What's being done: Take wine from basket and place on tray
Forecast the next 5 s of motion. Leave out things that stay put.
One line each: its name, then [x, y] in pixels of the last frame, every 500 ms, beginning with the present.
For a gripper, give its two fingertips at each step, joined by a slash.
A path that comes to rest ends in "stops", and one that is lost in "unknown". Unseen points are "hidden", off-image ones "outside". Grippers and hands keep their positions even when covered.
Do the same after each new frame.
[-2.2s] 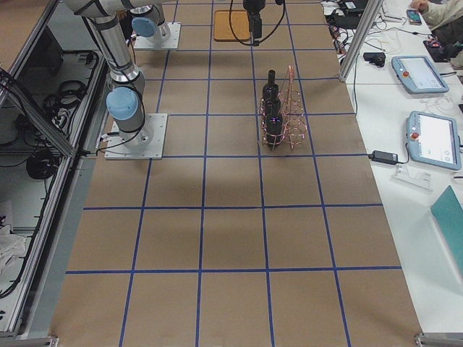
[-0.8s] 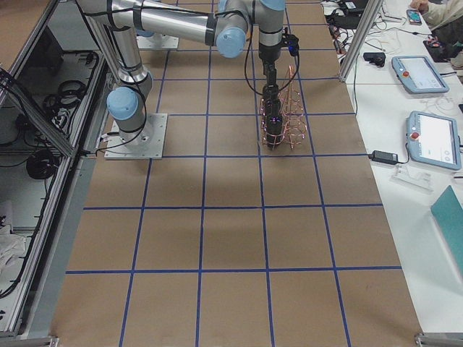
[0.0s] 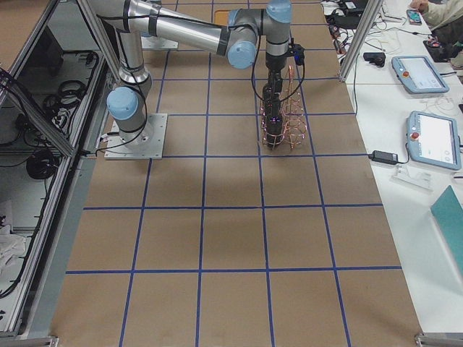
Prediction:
dark wine bottle: [273, 114] [273, 114] [273, 114] [273, 104] [273, 86] [255, 59] [243, 44] [243, 47] [243, 52] [244, 57] [244, 58]
robot's right gripper: [273, 83]/[276, 96] [273, 86]/[275, 96] [273, 90]/[275, 98] [275, 89]/[276, 94] [276, 60]/[277, 65] [250, 28]/[250, 33] [244, 21]/[243, 25] [242, 28]/[242, 32] [242, 33]/[242, 37] [242, 34]/[242, 38] [253, 23]/[253, 34]

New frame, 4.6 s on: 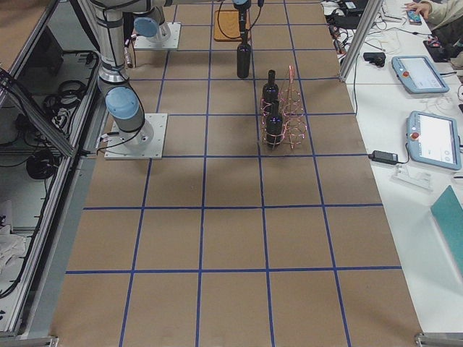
dark wine bottle: [244, 58] [244, 58] [244, 58] [244, 58] [244, 58] [244, 58] [244, 58] [244, 58] [244, 57] [243, 51] [240, 40]
robot's left gripper: outside outside outside outside outside/[257, 7] [245, 18]/[248, 26] [241, 27]/[244, 36] [242, 31]/[243, 41] [243, 34]/[244, 42] [244, 33]/[244, 37] [240, 17]/[240, 20]
robot's right gripper: [243, 32]/[242, 38] [255, 23]/[255, 34] [256, 33]/[259, 46] [253, 40]/[257, 53] [255, 41]/[258, 54] [255, 40]/[258, 53] [257, 39]/[260, 53] [260, 38]/[263, 51] stops

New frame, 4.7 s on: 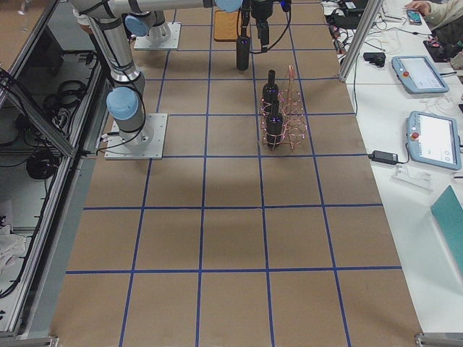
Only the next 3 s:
dark wine bottle: [243, 49] [238, 34] [233, 18] [229, 7] [229, 9] stops
robot's left gripper: [242, 28]/[243, 32] [239, 5]/[239, 9] outside outside outside outside outside

